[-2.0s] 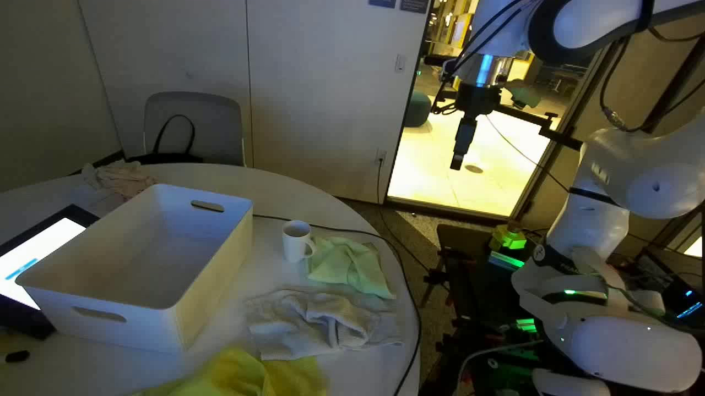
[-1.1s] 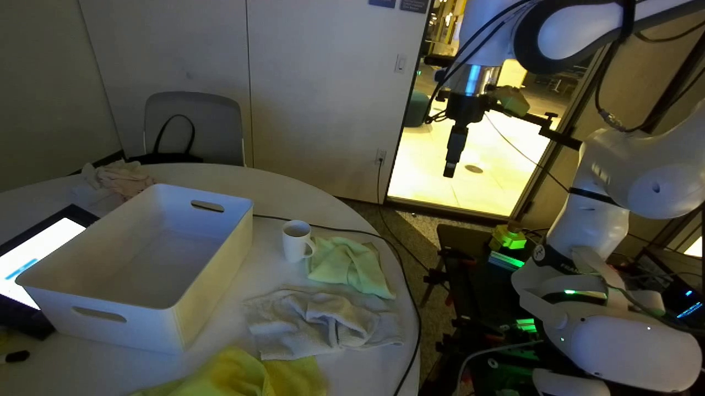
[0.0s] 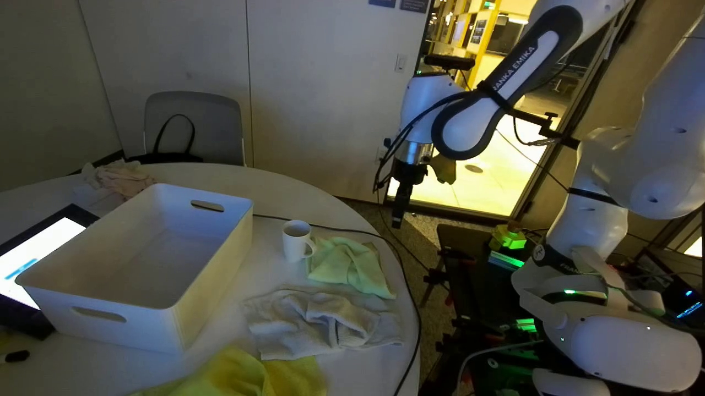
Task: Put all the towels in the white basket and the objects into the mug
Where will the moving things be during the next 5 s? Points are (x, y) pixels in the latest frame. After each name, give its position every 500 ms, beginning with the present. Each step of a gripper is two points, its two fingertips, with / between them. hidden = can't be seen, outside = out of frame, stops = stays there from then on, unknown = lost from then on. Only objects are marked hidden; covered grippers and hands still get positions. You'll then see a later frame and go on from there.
gripper: (401, 210)/(396, 227) (389, 232)/(384, 248) (376, 247)/(369, 262) (374, 247)/(364, 262) (371, 249)/(359, 262) (368, 252)/(356, 265) (366, 254)/(354, 268) (365, 257)/(354, 273) (362, 261)/(353, 274) (358, 267)/(356, 270) (360, 268)/(359, 270)

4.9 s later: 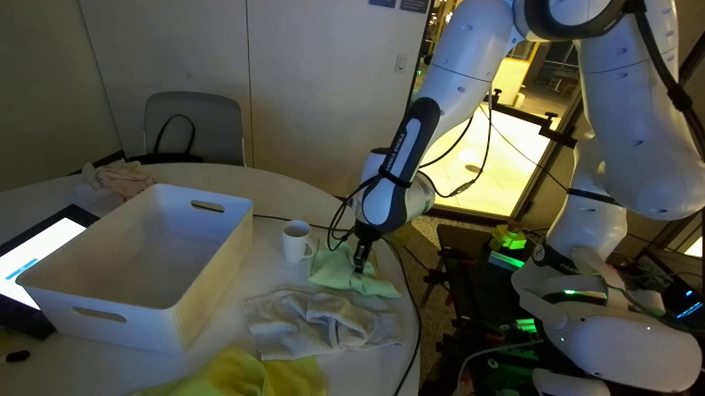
light green towel: (350, 270) (355, 267) (354, 256) (348, 245) (337, 252) (326, 288) (322, 303) stops
gripper: (360, 270)/(359, 271) (361, 254)/(361, 256) (360, 224)/(361, 227) (354, 207)/(354, 210) (345, 201)/(346, 204) (345, 193)/(348, 212) (349, 221)/(352, 251) (346, 271)/(348, 304) (338, 286)/(337, 318) (330, 287)/(326, 316) (326, 288)/(321, 316)

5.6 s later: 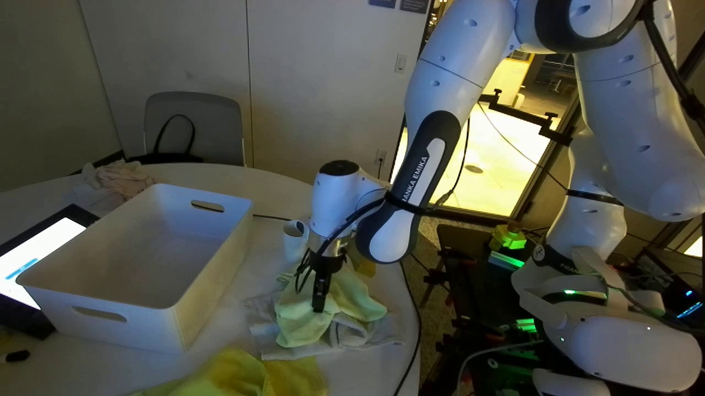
light green towel: (322, 304) (320, 297) (319, 287) (322, 250) (308, 219) (274, 201) (226, 208) (187, 221) (181, 242) (186, 266) (186, 268)
gripper: (321, 294)/(318, 311) (319, 296)/(318, 297) (316, 260)/(316, 262) (326, 205)/(326, 206) (320, 166)/(320, 168) (281, 143)/(281, 144) (224, 148)/(223, 150) (179, 163)/(178, 164) (176, 187)/(175, 188) (207, 190)/(190, 205) (236, 188)/(215, 216)

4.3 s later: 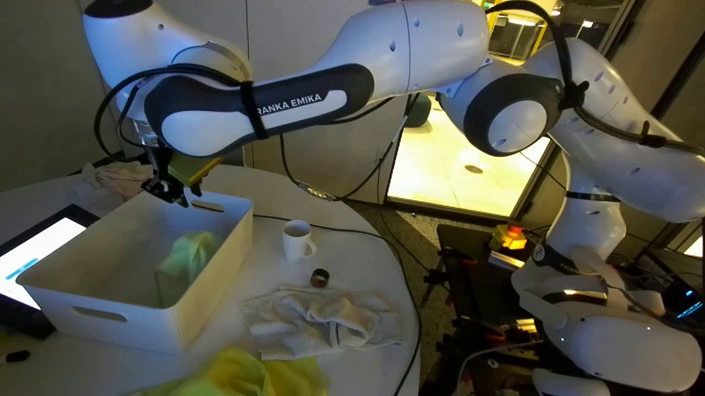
gripper: (196, 192)/(185, 202) (227, 186)/(205, 212) (257, 202)/(241, 229) (291, 218)/(278, 243) (319, 234)/(306, 258) (322, 251)/(308, 276) (319, 260)/(302, 284) (322, 260)/(303, 283) (326, 257)/(307, 281) (329, 258)/(310, 281) (331, 251)/(313, 274)

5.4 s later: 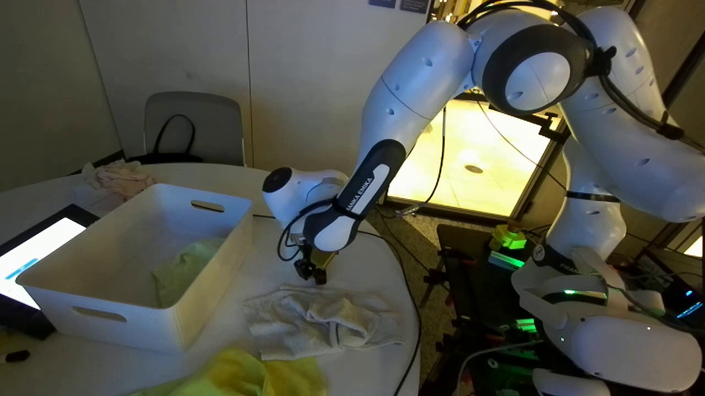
small dark tape roll: (319, 278) (325, 278) (326, 277) (326, 274) (328, 273) (325, 272) (325, 271) (322, 266) (318, 264) (322, 263) (326, 263)
gripper: (334, 253)/(317, 276) (342, 252)/(326, 278) (343, 250)/(328, 277) (337, 252)/(326, 275) (333, 261)/(329, 268) (329, 264)/(329, 264) (327, 260)/(326, 262) (331, 245)/(321, 261) (336, 244)/(319, 266) (336, 252)/(324, 269) (334, 262)/(331, 266)

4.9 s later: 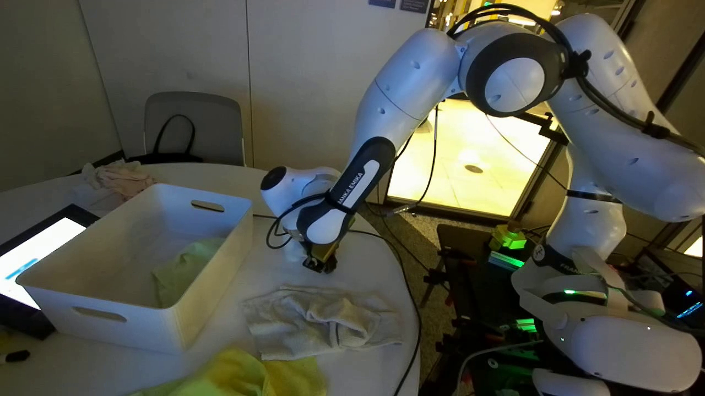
small dark tape roll: (326, 263) (324, 256) (314, 231) (306, 223) (297, 218) (292, 222) (290, 220) (290, 215) (291, 213) (292, 215) hidden
gripper: (334, 261)/(330, 267) (333, 261)/(332, 263) (321, 229)/(319, 231) (311, 214)/(309, 216) (305, 215)/(303, 217) (299, 221)/(297, 222) (296, 218)/(294, 219) (296, 212)/(293, 214) (300, 208)/(298, 209) (305, 204)/(293, 213) (310, 198)/(287, 214)

